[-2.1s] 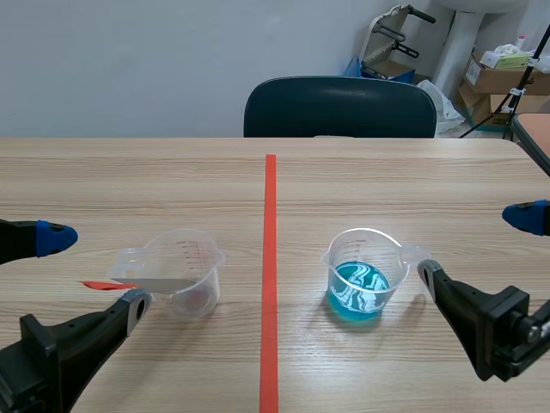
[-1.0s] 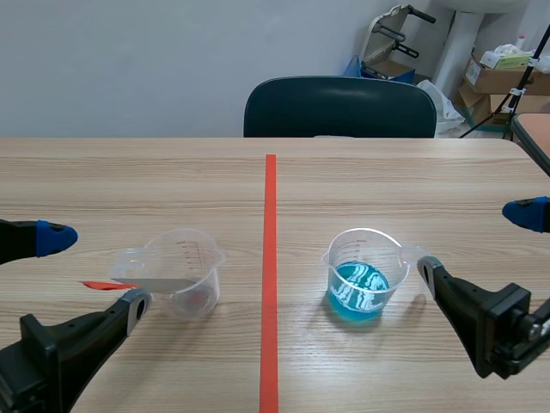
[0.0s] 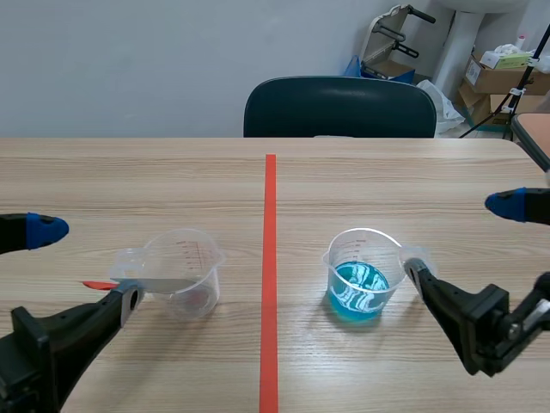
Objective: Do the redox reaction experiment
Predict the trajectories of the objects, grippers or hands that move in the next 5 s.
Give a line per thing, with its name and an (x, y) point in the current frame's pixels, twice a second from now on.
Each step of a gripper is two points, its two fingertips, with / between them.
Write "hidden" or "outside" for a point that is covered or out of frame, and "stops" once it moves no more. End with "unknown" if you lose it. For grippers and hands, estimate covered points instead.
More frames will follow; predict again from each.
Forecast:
metal strip with red tape tab: (144, 285) (144, 285) (144, 285) (144, 285) (145, 283) (151, 274) (156, 259) (153, 218) (126, 160) (122, 147) (122, 148)
robot's left gripper: (63, 233)/(130, 283) outside/(59, 284) outside outside outside outside outside outside outside stops
robot's right gripper: (421, 261)/(498, 205) (329, 248)/(398, 180) (199, 277)/(261, 187) (125, 335)/(180, 235) (82, 293)/(147, 200) (114, 258)/(147, 214) (134, 222)/(135, 220) (119, 153)/(120, 152) (83, 76)/(85, 74) (78, 63)/(79, 62) (78, 63)/(79, 62)

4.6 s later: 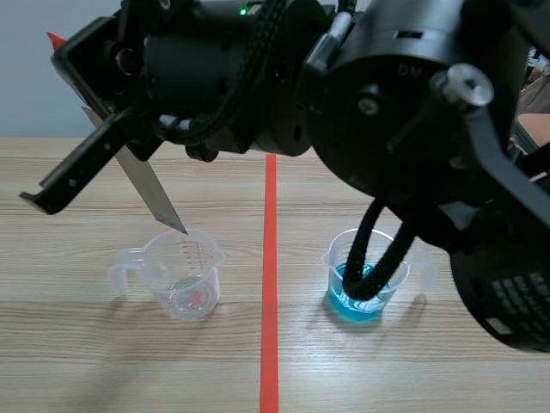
metal strip with red tape tab: (123, 147) (122, 148) (122, 150) (121, 151) (121, 151) (121, 151) (139, 152) (205, 154) (307, 151) (378, 158) (388, 173)
robot's right gripper: (78, 63)/(79, 62) (78, 63)/(79, 62) (78, 63)/(79, 62) (78, 63)/(79, 62) (78, 63)/(79, 62) (78, 63)/(79, 62) (79, 66)/(81, 64) (176, 65)/(177, 64) (318, 67)/(318, 66) (397, 85)/(398, 83) (404, 92)/(405, 90)

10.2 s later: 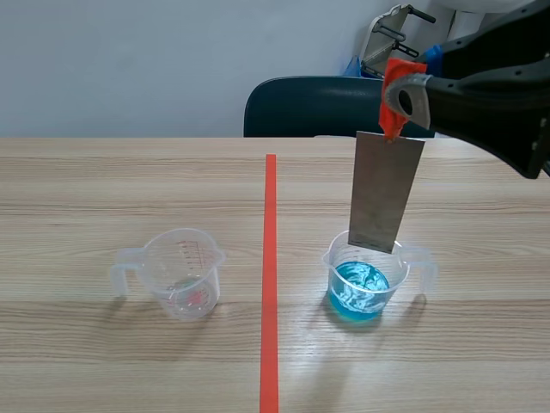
robot's left gripper: outside (50, 228)/(50, 228) (221, 226)/(221, 226) (290, 238)/(290, 238) (317, 250)/(317, 250) (321, 245)/(321, 245) (304, 202)/(348, 282) (268, 227)/(304, 312) (183, 200)/(214, 293) (132, 204)/(158, 300) (133, 205)/(159, 300)

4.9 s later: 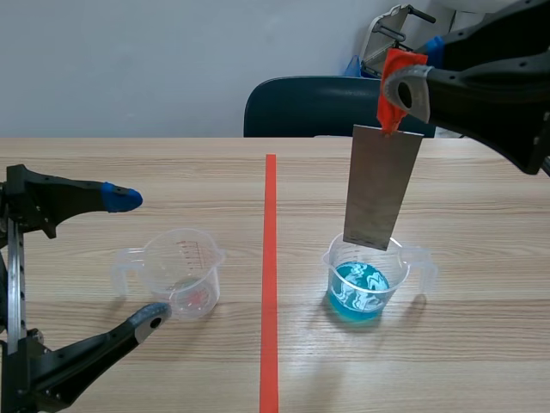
metal strip with red tape tab: (382, 163) (382, 163) (382, 163) (382, 163) (382, 163) (382, 163) (382, 163) (387, 168) (393, 173) (391, 186) (374, 223)
robot's right gripper: (404, 78)/(404, 76) (404, 78)/(404, 76) (404, 78)/(404, 76) (404, 78)/(404, 76) (404, 78)/(404, 76) (404, 78)/(404, 76) (404, 78)/(404, 76) (404, 78)/(404, 77) (416, 94)/(416, 93) (416, 116)/(417, 115) (391, 155)/(391, 154)

